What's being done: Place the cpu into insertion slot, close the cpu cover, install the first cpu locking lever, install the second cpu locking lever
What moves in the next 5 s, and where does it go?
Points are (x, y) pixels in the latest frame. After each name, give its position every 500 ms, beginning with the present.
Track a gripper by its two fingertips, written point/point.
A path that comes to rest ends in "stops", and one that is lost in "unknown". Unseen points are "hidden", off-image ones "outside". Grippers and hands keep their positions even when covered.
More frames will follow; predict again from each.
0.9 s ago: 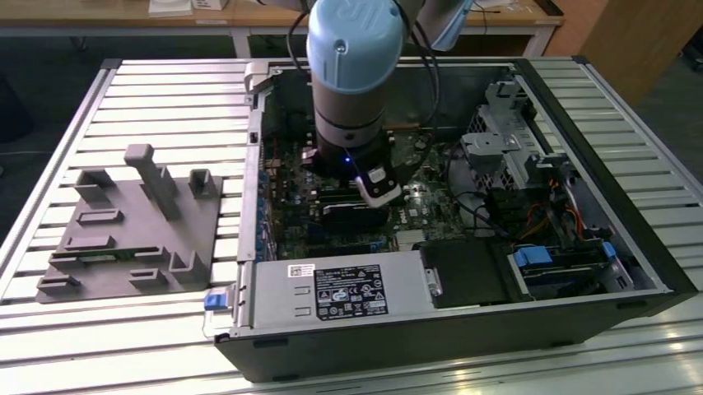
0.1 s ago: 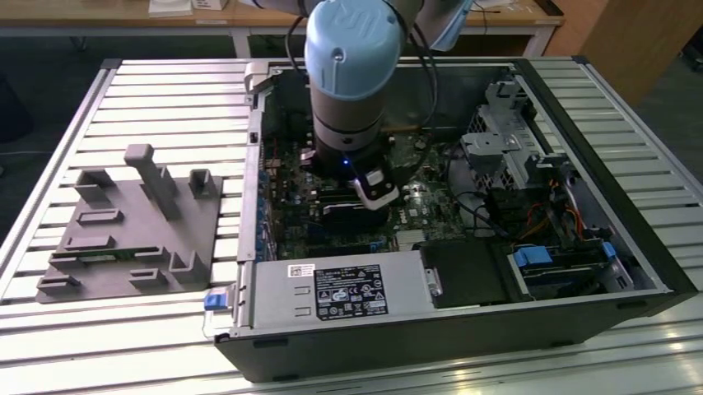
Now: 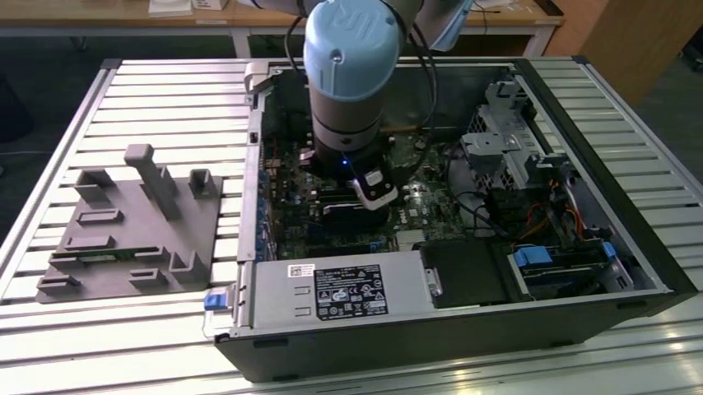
gripper: (344, 187)/(344, 187) (342, 187)/(341, 187) (340, 188)/(340, 188) (340, 188)/(339, 188) (340, 185)/(339, 185) (340, 182)/(340, 182) (345, 185)/(345, 185) (353, 185)/(353, 185) (359, 183)/(359, 183) stops

